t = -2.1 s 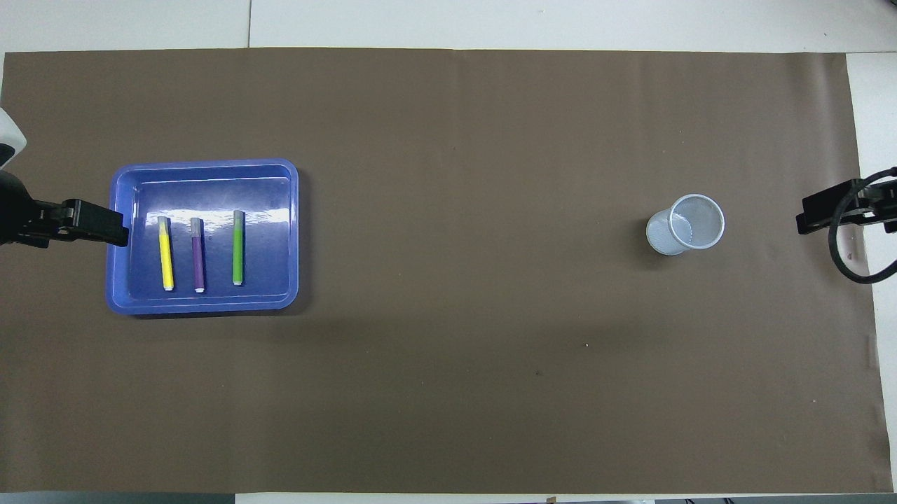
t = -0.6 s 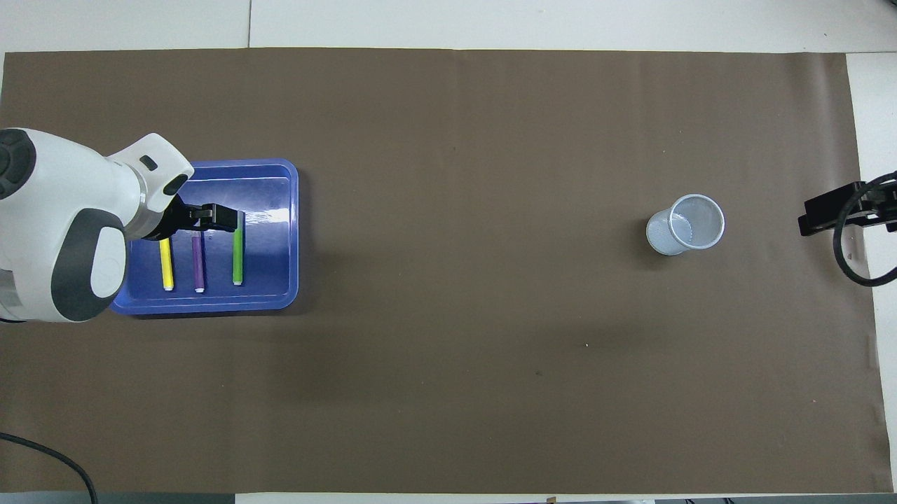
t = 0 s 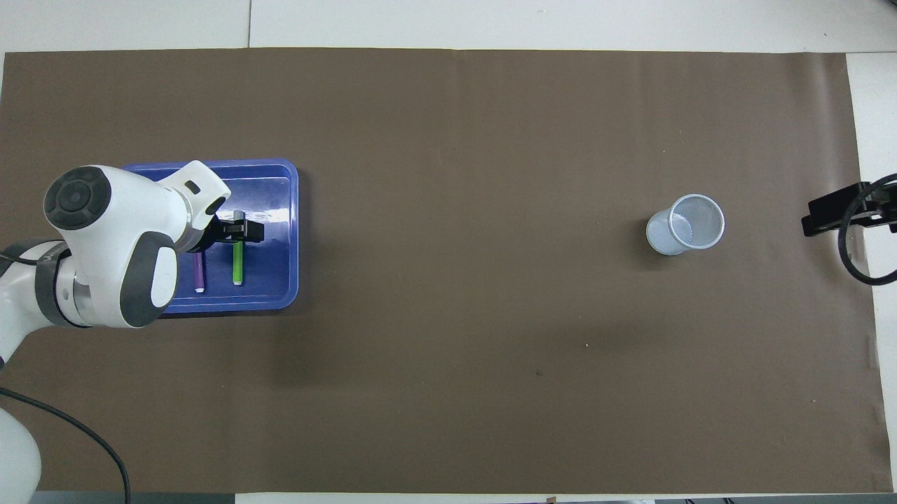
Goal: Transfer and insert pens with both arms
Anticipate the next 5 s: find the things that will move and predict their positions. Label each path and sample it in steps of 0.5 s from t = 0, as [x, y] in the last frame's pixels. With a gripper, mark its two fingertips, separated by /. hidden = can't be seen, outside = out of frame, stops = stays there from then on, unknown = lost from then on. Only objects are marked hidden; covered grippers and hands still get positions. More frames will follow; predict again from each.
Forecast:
green pen: [238, 248] [238, 248] [237, 245] [253, 220] [334, 197] [429, 200] [510, 217] [529, 222] [534, 226] [532, 224] [540, 223]
robot's left gripper: [257, 236]/[208, 238] [247, 239]/[229, 240] [241, 236]/[232, 237] [248, 204]/[239, 208] [324, 179]/[318, 187] [430, 180]/[426, 191] [495, 206]/[492, 217] [513, 209]/[510, 220] [516, 214]/[514, 225] [514, 211]/[512, 223] [512, 195]/[501, 232]
robot's right gripper: [891, 225]/[810, 227] [875, 228]/[800, 227] [858, 244]/[791, 239] [822, 248]/[764, 241] [743, 252]/[710, 228] [654, 258]/[634, 220] [592, 252]/[576, 211] [573, 248]/[557, 212] [561, 239]/[553, 222] stops

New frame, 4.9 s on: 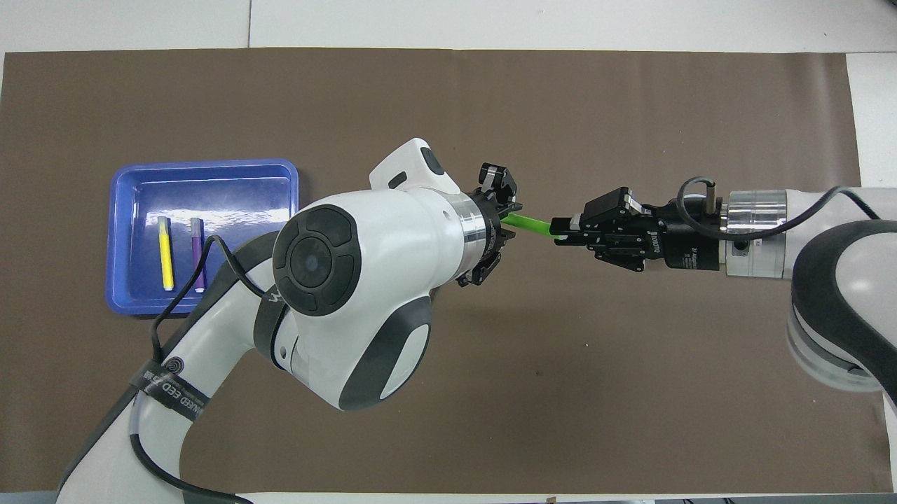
green pen: [531, 224] [572, 217] [685, 191] [711, 208] [705, 221] [697, 227] stops
purple pen: [198, 255] hidden [198, 255] [198, 255] [198, 255] [198, 255] [199, 254] [231, 228] [315, 205] [422, 191] [489, 192]
robot's left gripper: [514, 203]/[508, 229] [456, 174]/[423, 231] [328, 186]/[279, 215] [227, 214]/[175, 223] [204, 227]/[155, 232] [214, 243]/[182, 247] [204, 246]/[195, 247] [212, 212]/[202, 216] [317, 192]/[309, 199] [420, 175]/[417, 186] [481, 181]/[479, 193]
robot's right gripper: [556, 234]/[552, 227] [624, 217]/[615, 214] [718, 185]/[707, 190] [744, 201]/[734, 208] [727, 216]/[718, 223] [717, 222]/[707, 229] [741, 197]/[698, 227] [678, 203]/[634, 215] [617, 206]/[589, 175] [567, 214]/[548, 175] [544, 219]/[525, 181]

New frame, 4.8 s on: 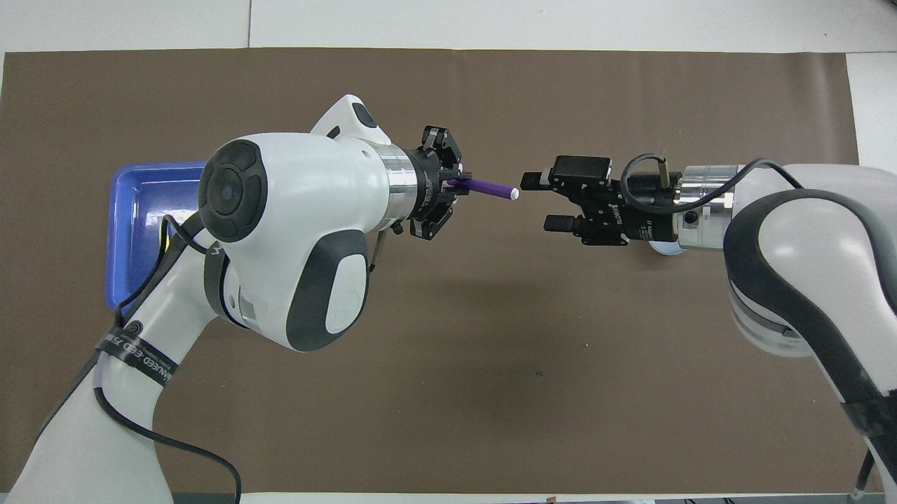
purple pen: [476, 185] [510, 203] [513, 204] [512, 202] [522, 204] [583, 210] [684, 207] [712, 209] [701, 224] [692, 229] [685, 232]
robot's left gripper: [465, 174]/[464, 186] [495, 192]/[493, 203] [498, 192]/[496, 203] [495, 188]/[493, 199] [495, 181]/[490, 211] [481, 173]/[455, 230] [398, 198]/[353, 233] [283, 214]/[232, 226] [223, 229]/[174, 230] [203, 238]/[156, 237] [193, 247]/[149, 247]
robot's right gripper: [545, 221]/[524, 182] [543, 213]/[525, 180] [531, 211]/[519, 189] [526, 206]/[522, 198] [527, 204]/[523, 195] [622, 209]/[614, 204] [734, 197]/[723, 203] [736, 200]/[725, 207] [723, 219]/[713, 226] [736, 203]/[692, 230] [666, 216]/[624, 215]

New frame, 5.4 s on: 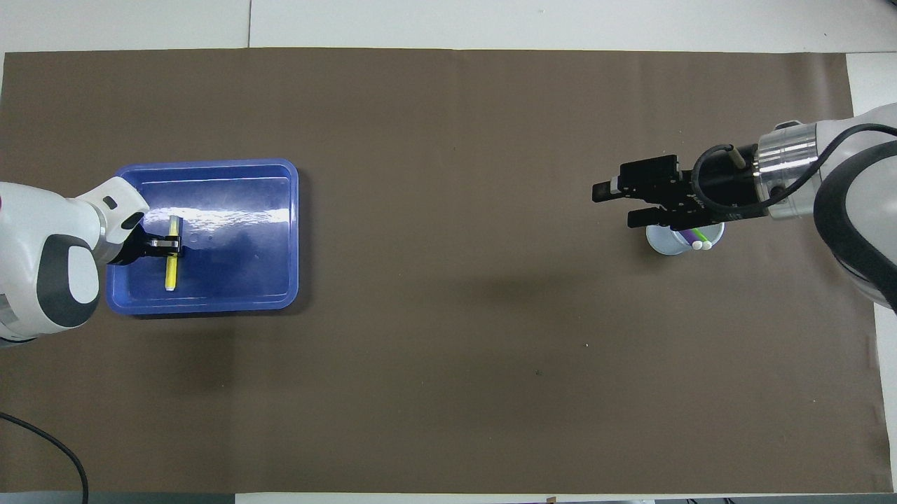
yellow pen: [172, 253] [188, 233] [298, 219] [424, 199] [492, 203] [510, 215] [512, 214] [510, 215] [536, 219] [624, 222] [681, 219]
robot's left gripper: [181, 249]/[167, 249] [190, 229]/[181, 231] [295, 207]/[286, 212] [422, 187]/[417, 197] [484, 192]/[482, 203] [502, 203]/[500, 214] [505, 204]/[502, 214] [505, 203]/[502, 213] [477, 200]/[459, 227] [387, 190]/[341, 224] [273, 194]/[218, 213]
robot's right gripper: [626, 219]/[594, 194] [588, 213]/[566, 174] [561, 218]/[537, 178] [538, 223]/[517, 185] [542, 234]/[522, 198] [536, 229]/[521, 205] [532, 228]/[524, 214] [529, 226]/[525, 218] [542, 228]/[536, 222] [674, 226]/[664, 227] [740, 215]/[729, 222]

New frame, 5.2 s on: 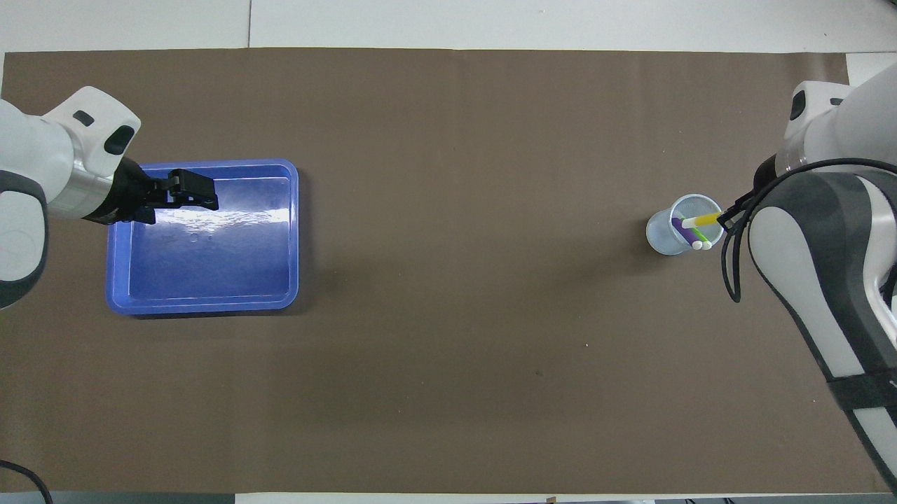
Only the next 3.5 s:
yellow pen: [708, 218] [693, 228] [684, 235] stops
robot's left gripper: [215, 201]/[157, 215] [145, 217]/[79, 225] [112, 217]/[41, 225] [107, 226]/[37, 232] [109, 227]/[39, 233] [110, 227]/[40, 233] [107, 227]/[36, 233] [103, 227]/[31, 233]
robot's right gripper: [735, 215]/[725, 222] [724, 219]/[710, 228] [775, 192]/[721, 226] [868, 210]/[793, 237] [880, 228]/[803, 244] outside/[819, 241] outside/[818, 226] outside/[818, 226]

